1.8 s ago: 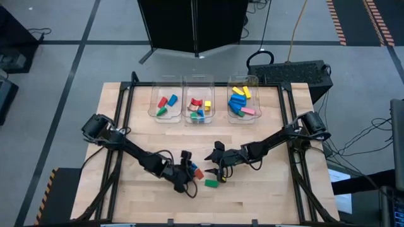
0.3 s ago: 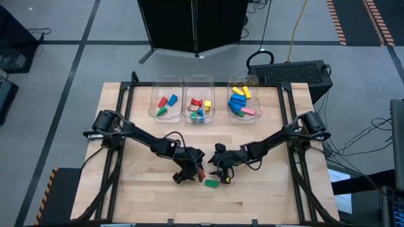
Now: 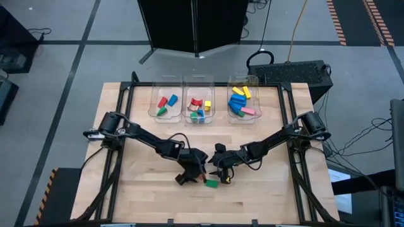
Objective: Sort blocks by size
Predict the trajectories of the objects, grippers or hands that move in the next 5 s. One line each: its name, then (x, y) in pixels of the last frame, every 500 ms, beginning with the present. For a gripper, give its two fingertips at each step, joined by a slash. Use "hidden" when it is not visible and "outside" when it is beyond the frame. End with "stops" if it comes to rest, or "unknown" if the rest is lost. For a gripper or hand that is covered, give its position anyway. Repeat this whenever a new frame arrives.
orange block: (201, 176) (201, 174) (202, 163) (193, 136) (179, 112) (170, 97) hidden (174, 107) stops
robot's left gripper: (205, 173)/(197, 182) (203, 172)/(199, 176) (204, 160)/(201, 165) (193, 132)/(192, 138) (178, 105)/(180, 110) (169, 94)/(172, 99) (170, 101)/(172, 105) (172, 102)/(175, 106) (168, 99)/(173, 106) (169, 95)/(174, 103) (174, 128)/(178, 136)

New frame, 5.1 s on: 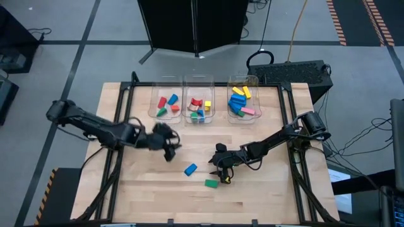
blue block: (191, 170) (191, 170) (191, 170) (191, 169) (190, 168) (190, 166) (185, 157) (178, 142) (172, 127) (165, 112) (168, 102)
robot's left gripper: (177, 136)/(181, 144) (188, 158)/(191, 167) (191, 166)/(195, 176) (188, 167)/(193, 176) (189, 169)/(191, 174) (188, 167)/(190, 172) (182, 155)/(184, 159) (171, 140)/(174, 145) (164, 127)/(167, 131) (161, 114)/(164, 118) (164, 104)/(167, 108)

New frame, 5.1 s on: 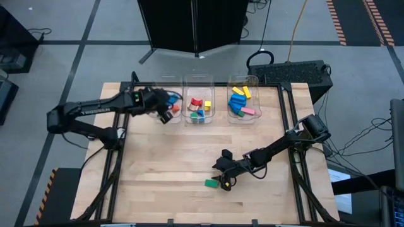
robot's left gripper: (165, 101)/(168, 105) (162, 98)/(165, 102) (165, 101)/(168, 104) (165, 102)/(168, 106) (166, 102)/(169, 105) (166, 99)/(171, 104) (164, 97)/(169, 102) (174, 112)/(177, 120) (189, 151)/(188, 160) (200, 165)/(200, 174) (201, 168)/(201, 177)
robot's right gripper: (211, 178)/(212, 168) (212, 179)/(212, 169) (212, 179)/(212, 169) (212, 179)/(212, 169) (212, 179)/(212, 169) (212, 179)/(212, 169) (211, 179)/(212, 169) (213, 189)/(212, 178) stops

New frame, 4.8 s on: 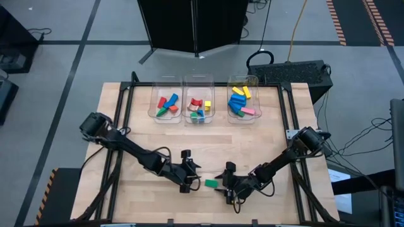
green block: (211, 183) (211, 183) (208, 180) (204, 183) (202, 182) (200, 180) (199, 178) (198, 177) (199, 174) (201, 169) (202, 165)
robot's left gripper: (201, 168)/(201, 177) (201, 168)/(201, 177) (201, 170)/(200, 179) (201, 176)/(197, 184) (199, 175)/(195, 181) (196, 172)/(193, 179) (201, 180)/(198, 187) (201, 176)/(199, 181) (200, 175)/(200, 178) (197, 165)/(197, 168) (188, 136)/(188, 139)
robot's right gripper: (214, 189)/(215, 179) (214, 185)/(215, 180) (212, 183)/(213, 178) (208, 186)/(208, 180) (204, 183)/(204, 178) (203, 181)/(203, 176) (202, 180)/(202, 175) (202, 180)/(202, 175) (202, 181)/(202, 176) (201, 174)/(201, 169) (205, 171)/(207, 166)

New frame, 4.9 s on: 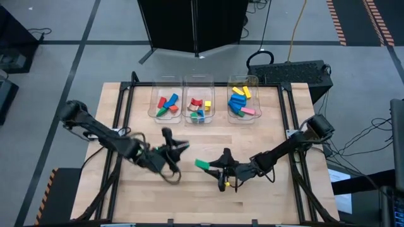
green block: (202, 165) (202, 166) (202, 167) (202, 167) (202, 168) (204, 164) (205, 151) (194, 130) (186, 109) (179, 95) (175, 93)
robot's left gripper: (189, 142)/(190, 145) (187, 155)/(185, 159) (199, 158)/(195, 169) (201, 163)/(197, 171) (201, 166)/(199, 170) (202, 163)/(201, 165) (202, 150)/(202, 152) (192, 130)/(192, 132) (183, 108)/(184, 110) (177, 95)/(178, 97) (168, 88)/(169, 90)
robot's right gripper: (205, 172)/(206, 167) (206, 171)/(207, 166) (205, 173)/(206, 167) (205, 173)/(206, 168) (205, 173)/(206, 168) (205, 173)/(206, 166) (210, 167)/(215, 157) stops

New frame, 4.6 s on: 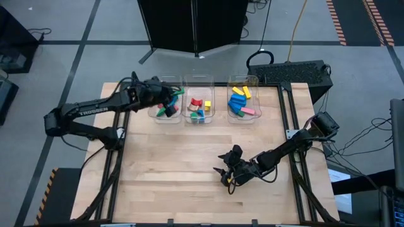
green block: (178, 92) (175, 93) (171, 94) (168, 95) (167, 98) stops
robot's left gripper: (176, 93)/(177, 94) (168, 88)/(169, 89) (165, 93)/(166, 95) (165, 95)/(166, 97) (164, 95)/(165, 97) (169, 92)/(172, 97) (166, 91)/(169, 96) (161, 98)/(164, 103) (159, 98)/(162, 102) (155, 94)/(159, 98) (151, 94)/(155, 98)
robot's right gripper: (213, 168)/(218, 157) (213, 167)/(218, 157) (214, 168)/(218, 157) (216, 168)/(220, 157) (216, 168)/(220, 157) (216, 169)/(220, 158) (230, 149)/(236, 140) (260, 130)/(264, 127) (269, 126)/(271, 125) (274, 116)/(274, 116) (273, 110)/(273, 110)

